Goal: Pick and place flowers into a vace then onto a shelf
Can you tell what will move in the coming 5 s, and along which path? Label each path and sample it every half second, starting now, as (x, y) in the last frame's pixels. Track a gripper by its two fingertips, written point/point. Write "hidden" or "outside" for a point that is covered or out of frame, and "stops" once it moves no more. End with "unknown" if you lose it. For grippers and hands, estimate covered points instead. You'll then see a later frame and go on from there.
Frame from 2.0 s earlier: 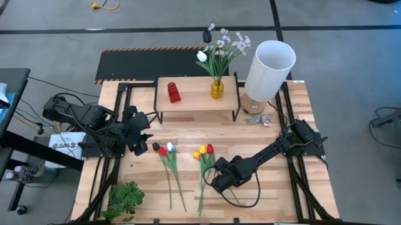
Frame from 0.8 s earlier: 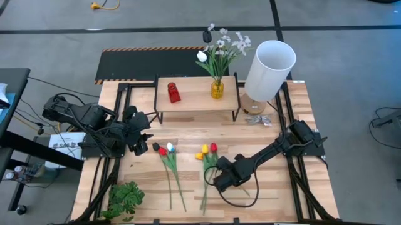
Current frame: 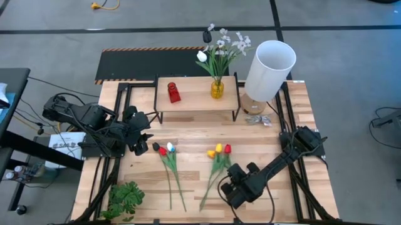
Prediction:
yellow tulip: (214, 171) (214, 173) (214, 173) (214, 173) (214, 173) (214, 173) (214, 173) (214, 172) (213, 170) (208, 170) (191, 180)
robot's right gripper: (235, 176)/(235, 175) (234, 179)/(235, 178) (230, 184)/(236, 181) (203, 177)/(210, 177) (205, 176)/(210, 176) (206, 175)/(213, 176) (206, 176)/(213, 177) (209, 175)/(214, 176) (213, 170)/(214, 170) (211, 169)/(211, 169) (195, 184)/(195, 184)

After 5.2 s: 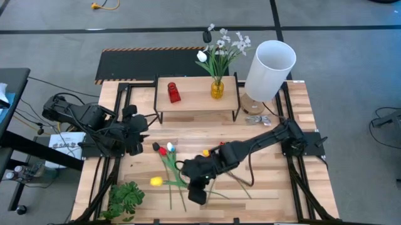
yellow tulip: (183, 186) (168, 179) (184, 110) (202, 72) (212, 84) (214, 84) (216, 64) (204, 56) (191, 49) (208, 37) (222, 33)
robot's left gripper: (147, 127)/(149, 135) (139, 120)/(141, 127) (139, 121)/(142, 127) (140, 120)/(142, 127) (140, 120)/(142, 127) (144, 121)/(146, 128) stops
robot's right gripper: (189, 189)/(189, 188) (176, 180)/(176, 180) (182, 104)/(182, 104) (209, 69)/(209, 69) (217, 93)/(217, 93) (214, 83)/(214, 83) (221, 66)/(221, 66) (214, 63)/(214, 63) (188, 52)/(188, 52) (204, 41)/(205, 41) (228, 31)/(229, 31)

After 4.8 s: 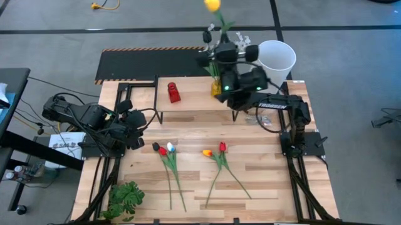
yellow tulip: (223, 30) (221, 39) (217, 53) (214, 55) (211, 57) (210, 60) (215, 62) stops
robot's left gripper: (145, 120)/(147, 127) (145, 119)/(147, 126) (145, 119)/(147, 126) (145, 119)/(147, 126) (145, 119)/(147, 126) (145, 119)/(147, 126) (145, 120)/(147, 127) (144, 120)/(147, 127) (144, 120)/(147, 127) (145, 122)/(147, 129) (151, 126)/(153, 134)
robot's right gripper: (223, 33)/(223, 33) (220, 47)/(220, 47) (217, 53)/(217, 53) (214, 56)/(214, 56) (211, 58)/(211, 58) (211, 63)/(212, 63) (215, 64)/(217, 64) (215, 65)/(222, 65) (207, 75)/(219, 74) (199, 100)/(210, 97) (178, 164)/(183, 153)

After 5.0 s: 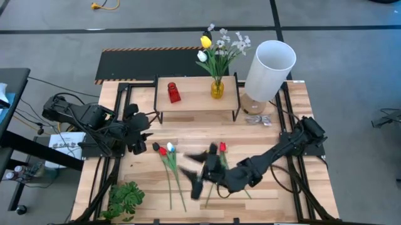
orange tulip: (215, 171) (215, 171) (215, 171) (215, 171) (215, 171) (215, 171) (214, 176) (219, 186) (228, 196) (237, 207) (210, 190)
red tulip: (229, 168) (229, 168) (229, 168) (229, 168) (229, 168) (228, 168) (230, 171) (231, 182) (231, 197) (232, 211) (232, 214)
robot's left gripper: (151, 126)/(153, 134) (151, 130)/(153, 137) (156, 134)/(159, 140) (161, 139)/(163, 145) (162, 139)/(165, 146) (162, 140)/(165, 147) (161, 145)/(163, 152) (160, 148)/(161, 155) (160, 148)/(161, 155) (160, 148)/(161, 155) (162, 145)/(162, 152)
robot's right gripper: (178, 164)/(183, 153) (221, 208)/(225, 198) (231, 181)/(238, 174) (228, 175)/(233, 169) (228, 171)/(232, 167) (228, 174)/(232, 170) (231, 173)/(231, 173) (237, 176)/(237, 176) (256, 186)/(256, 186) (255, 207)/(255, 207) (220, 191)/(220, 191)

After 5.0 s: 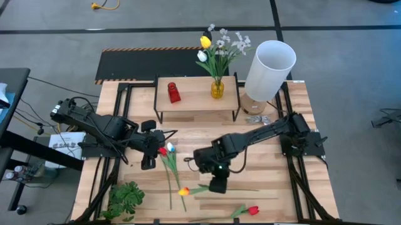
orange tulip: (210, 190) (177, 167) (164, 124) (161, 86) (159, 73) (156, 81) (155, 84) (156, 83) (156, 81) (155, 81) (154, 77)
robot's left gripper: (162, 145)/(162, 152) (149, 108)/(152, 115) (127, 90)/(131, 95) (129, 91)/(133, 95) (140, 87)/(143, 92) (154, 84)/(158, 90) (162, 83)/(166, 89) (161, 82)/(165, 87) (160, 80)/(165, 84) (164, 82)/(164, 83) (160, 79)/(161, 79)
robot's right gripper: (220, 191)/(220, 191) (189, 172)/(189, 172) (171, 131)/(171, 131) (166, 95)/(166, 95) (162, 84)/(162, 84) (161, 93)/(161, 93) (160, 95)/(160, 95) (163, 92)/(163, 92) (162, 92)/(162, 92) (163, 93)/(163, 92) (166, 105)/(170, 100)

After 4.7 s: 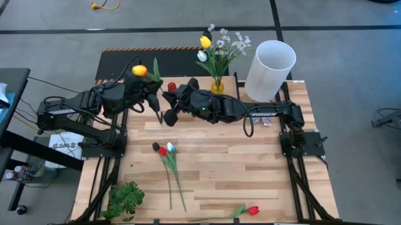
orange tulip: (154, 81) (153, 74) (153, 68) (157, 66) (160, 64) (165, 64) (171, 64) (171, 61) (171, 62) stops
robot's left gripper: (162, 81)/(163, 81) (157, 74)/(158, 74) (160, 64)/(160, 64) (165, 62)/(165, 62) (166, 62)/(167, 62) (170, 64)/(170, 64) (174, 62)/(175, 62) (175, 62)/(175, 62) (178, 67)/(178, 67) (176, 65)/(176, 66) (173, 68)/(176, 71)
robot's right gripper: (162, 94)/(163, 93) (180, 119)/(183, 112) (212, 147)/(215, 141) (222, 169)/(222, 168) (219, 169)/(219, 169) (218, 170)/(218, 170) (219, 171)/(219, 171) stops

